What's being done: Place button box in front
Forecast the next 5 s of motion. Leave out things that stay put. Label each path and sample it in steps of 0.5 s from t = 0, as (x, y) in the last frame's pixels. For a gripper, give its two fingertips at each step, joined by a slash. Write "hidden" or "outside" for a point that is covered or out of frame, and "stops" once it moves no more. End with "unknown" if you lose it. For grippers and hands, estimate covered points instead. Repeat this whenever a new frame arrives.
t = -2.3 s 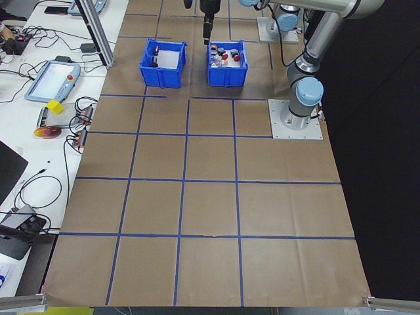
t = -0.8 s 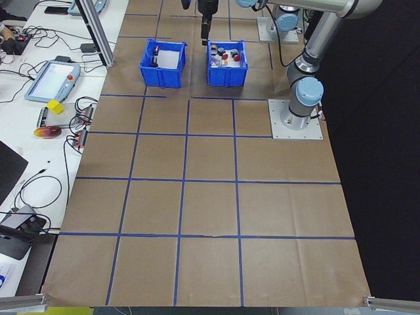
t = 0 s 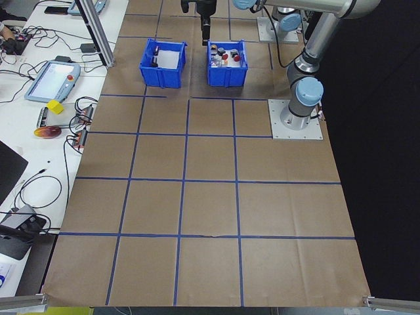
blue bin full of buttons: (227, 64) (227, 64) (227, 64) (227, 64) (227, 64) (227, 64) (227, 64) (228, 64) (221, 63) (200, 62) (179, 60)
blue bin with white liner: (163, 64) (163, 64) (163, 64) (163, 64) (163, 64) (160, 58) (156, 51) (152, 32) (154, 16) (167, 11) (179, 7)
left gripper: outside outside (161, 40)/(179, 41) (167, 50)/(183, 50) (172, 59)/(187, 59) (173, 55)/(184, 55) (171, 46)/(178, 47) (168, 26)/(174, 26) (165, 10)/(171, 11) outside outside
right gripper: (205, 45)/(206, 37) (217, 41)/(228, 37) (230, 37)/(249, 37) (233, 45)/(251, 45) (237, 53)/(254, 53) (239, 56)/(252, 56) (241, 59)/(249, 59) (243, 60)/(249, 59) (237, 59)/(241, 59) (216, 58)/(221, 58) (195, 56)/(200, 56)

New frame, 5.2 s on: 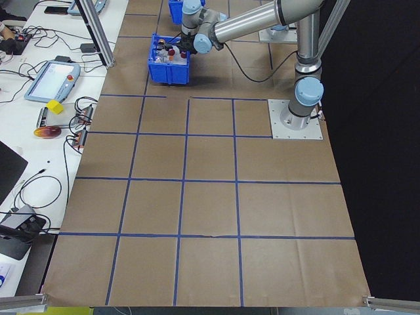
blue bin with white liner: (185, 5) (189, 3) (191, 3) (194, 3) (200, 7) (207, 12) (214, 17) (219, 27) (220, 36) (221, 45) (222, 53)
left gripper: outside outside outside (209, 3)/(213, 3) (215, 5)/(220, 5) (222, 7)/(227, 7) (229, 12)/(234, 12) (234, 21)/(239, 21) (235, 30)/(239, 30) (236, 39)/(240, 39) (236, 47)/(241, 47)
right gripper: (186, 56)/(190, 56) (179, 53)/(184, 53) (178, 53)/(183, 53) (178, 53)/(183, 54) (184, 50)/(182, 44) (190, 49)/(183, 37) (187, 54)/(188, 45) (193, 52)/(194, 44) stops

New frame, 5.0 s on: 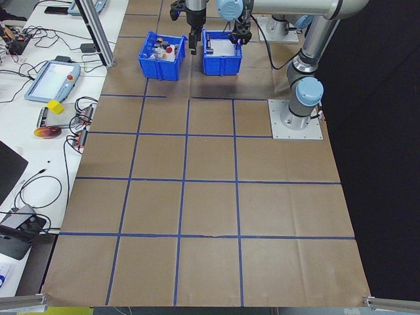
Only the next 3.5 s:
right gripper: (193, 54)/(194, 46) (192, 54)/(194, 45) (192, 53)/(194, 45) (193, 52)/(195, 44) (193, 51)/(195, 43) (196, 52)/(198, 45) (199, 54)/(202, 46) (203, 56)/(206, 48)

